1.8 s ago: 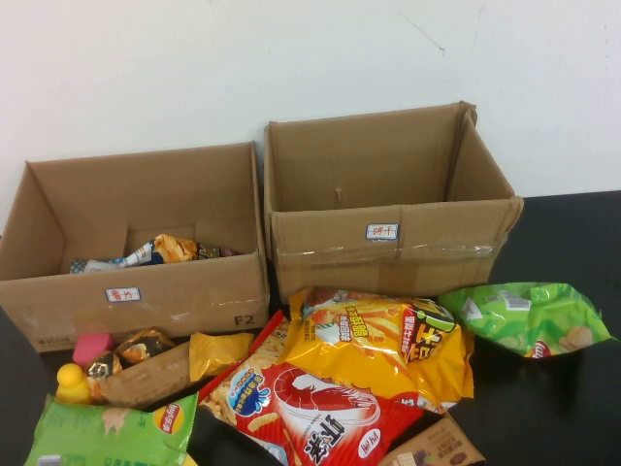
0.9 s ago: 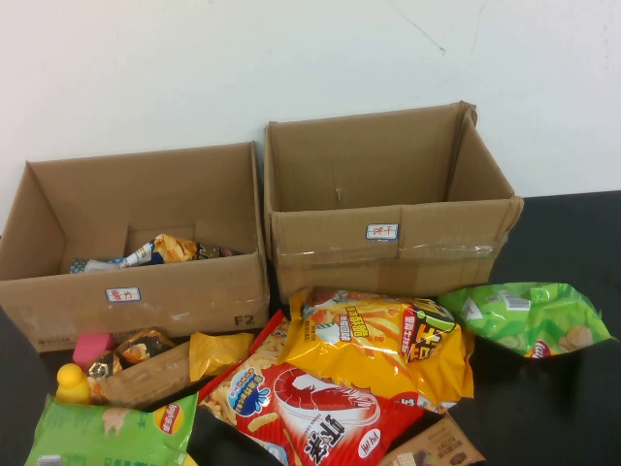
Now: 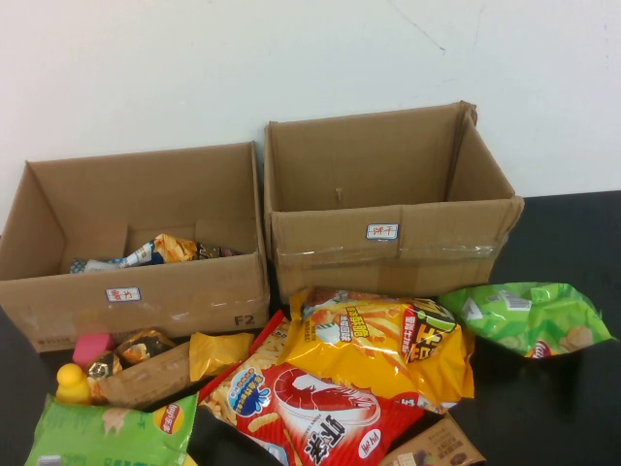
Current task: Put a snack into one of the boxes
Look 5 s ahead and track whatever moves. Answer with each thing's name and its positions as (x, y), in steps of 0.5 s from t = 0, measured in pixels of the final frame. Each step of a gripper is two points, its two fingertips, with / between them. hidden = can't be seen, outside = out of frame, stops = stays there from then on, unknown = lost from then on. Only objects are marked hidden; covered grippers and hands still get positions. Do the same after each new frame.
green Lay's chip bag: (527, 318) (527, 318) (527, 318) (527, 318) (530, 320) (538, 306) (442, 219) (226, 104) (198, 139) (195, 181) (194, 198)
large yellow snack bag: (379, 347) (379, 347) (379, 347) (379, 347) (378, 347) (382, 350) (392, 356) stops
taped cardboard box labelled 饼干: (386, 206) (386, 206) (386, 206) (386, 206) (386, 206) (381, 204) (378, 207) (386, 219) stops
robot's right gripper: outside outside (612, 263)/outside (477, 313)/(493, 252) (450, 315)/(463, 261) (468, 283)/(470, 277) (379, 90)/(386, 85) outside (168, 85)/(203, 72) (213, 14)/(226, 4) (391, 237)/(392, 237)

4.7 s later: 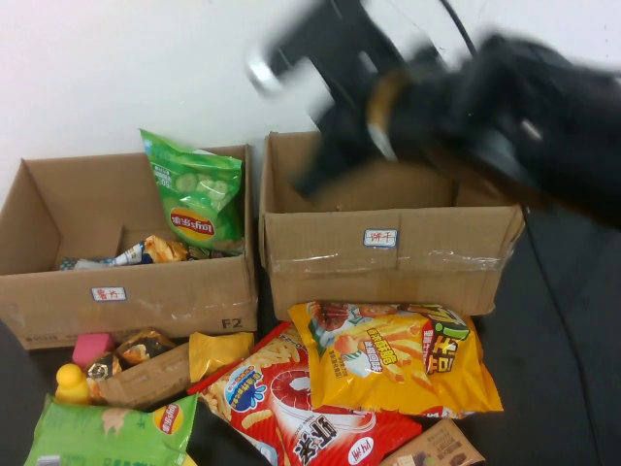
large yellow snack bag: (396, 358) (396, 358) (396, 358) (396, 358) (396, 358) (393, 356) (393, 356) (393, 356) (401, 358) (359, 330) (268, 256)
robot's right gripper: (290, 99)/(291, 98) (415, 311)/(419, 307) (414, 421)/(431, 379) outside/(413, 413) outside/(359, 455) outside/(361, 431) (296, 360)/(316, 309) (305, 370)/(313, 320) (303, 381)/(308, 346) (302, 295)/(303, 294) (207, 163)/(207, 162)

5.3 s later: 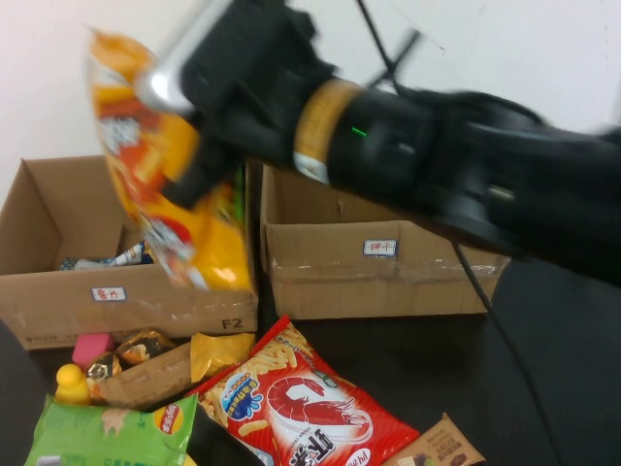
large yellow snack bag: (170, 170) (118, 162) (98, 188) (105, 186) (101, 188) (95, 191) stops
robot's right gripper: (119, 51)/(119, 50) (29, 30)/(30, 29) (98, 137)/(135, 109) (94, 71)/(114, 60) (95, 210)/(95, 210) (86, 205)/(86, 205) (120, 85)/(120, 85) (196, 84)/(196, 84) (391, 172)/(391, 172) (544, 317)/(544, 317) outside

